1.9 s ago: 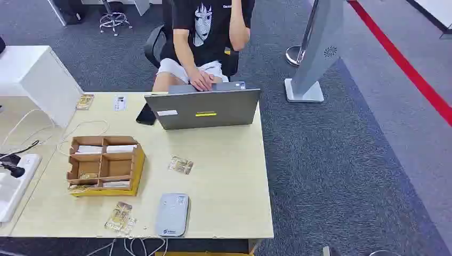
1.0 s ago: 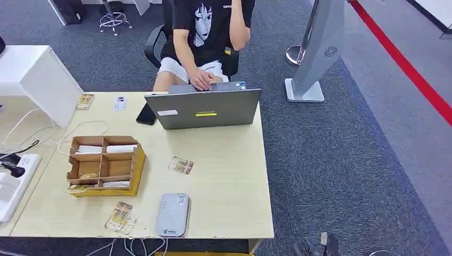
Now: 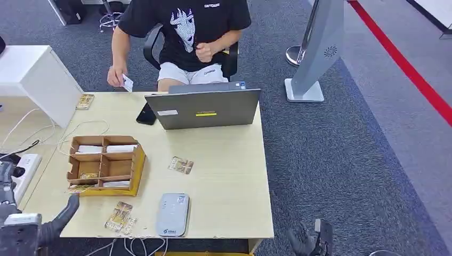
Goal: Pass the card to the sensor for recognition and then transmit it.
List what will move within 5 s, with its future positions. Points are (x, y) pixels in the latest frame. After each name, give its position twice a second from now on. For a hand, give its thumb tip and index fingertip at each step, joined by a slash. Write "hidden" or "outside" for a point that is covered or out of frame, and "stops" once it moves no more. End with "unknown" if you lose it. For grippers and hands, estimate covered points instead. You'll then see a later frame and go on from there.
white ID card: (126, 83) (104, 108) (79, 135) (68, 139) hidden hidden hidden hidden hidden hidden hidden
left robot hand: (75, 196)/(7, 164) (78, 175)/(36, 132) (73, 153)/(57, 114) (69, 147)/(71, 136) (94, 163)/(101, 152) (137, 195)/(144, 186) (153, 207)/(160, 199) (150, 205)/(157, 197) (107, 174)/(113, 165) (66, 148)/(71, 138) (62, 146)/(68, 136)
right robot hand: (290, 232)/(301, 223) (281, 224)/(291, 214) (274, 217)/(283, 206) (274, 217)/(282, 206) (275, 217)/(284, 207) (275, 219)/(285, 208) (275, 219)/(285, 208) (275, 219)/(285, 209) (275, 218)/(284, 208) (273, 217)/(281, 207) (273, 216)/(280, 206)
human hand on the left: (122, 83)/(119, 86) (102, 104)/(94, 107) (80, 126)/(69, 128) (72, 124)/(60, 121) (94, 100)/(87, 100) (128, 100)/(124, 103) (161, 81)/(160, 86) (193, 74)/(194, 81) (213, 79)/(214, 88) (151, 95)/(147, 103) (66, 129)/(60, 128)
human hand on the right: (198, 46)/(197, 51) (200, 64)/(203, 71) (200, 74)/(205, 83) (200, 75)/(205, 83) (199, 74)/(203, 82) (192, 72)/(193, 79) (190, 72)/(191, 79) (189, 72)/(191, 79) (190, 71)/(193, 79) (189, 73)/(192, 81) (186, 75)/(191, 83)

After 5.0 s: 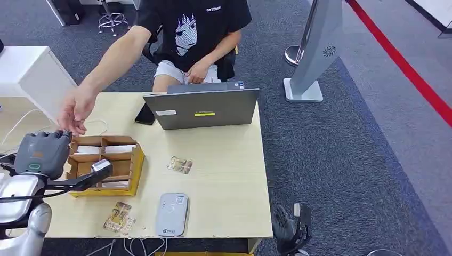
white ID card: hidden (71, 141) (103, 97) (116, 106) (118, 105) (118, 105) (118, 105) (118, 105) (118, 105) (117, 105) (113, 106)
left robot hand: (62, 146)/(68, 136) (69, 144)/(74, 134) (76, 162)/(84, 121) (78, 210)/(91, 169) (55, 213)/(67, 173) (55, 209)/(64, 167) (65, 208)/(72, 166) (72, 205)/(77, 167) (68, 196)/(72, 176) (63, 180)/(67, 171) (60, 154)/(62, 143)
human hand on the left: (66, 129)/(60, 128) (68, 134)/(57, 133) (98, 92)/(90, 90) (116, 102)/(108, 102) (96, 93)/(86, 99) (97, 92)/(89, 98) (96, 93)/(89, 98) (97, 94)/(91, 99) (108, 96)/(105, 101) (105, 102)/(102, 106) (82, 113)/(74, 113)

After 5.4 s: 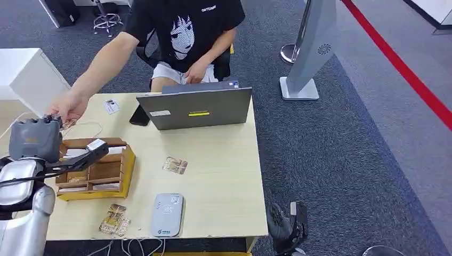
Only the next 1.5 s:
gold patterned card: (64, 127) (78, 96) (81, 99) (83, 100)
left robot hand: (57, 132)/(58, 122) (54, 160)/(39, 115) outside outside
right robot hand: (268, 214)/(275, 204) (269, 219)/(275, 208) (284, 235)/(292, 226) (292, 245)/(302, 238)
human hand on the left: (64, 122)/(52, 119) (77, 87)/(73, 89) (79, 94)/(73, 98) (81, 99)/(73, 103)

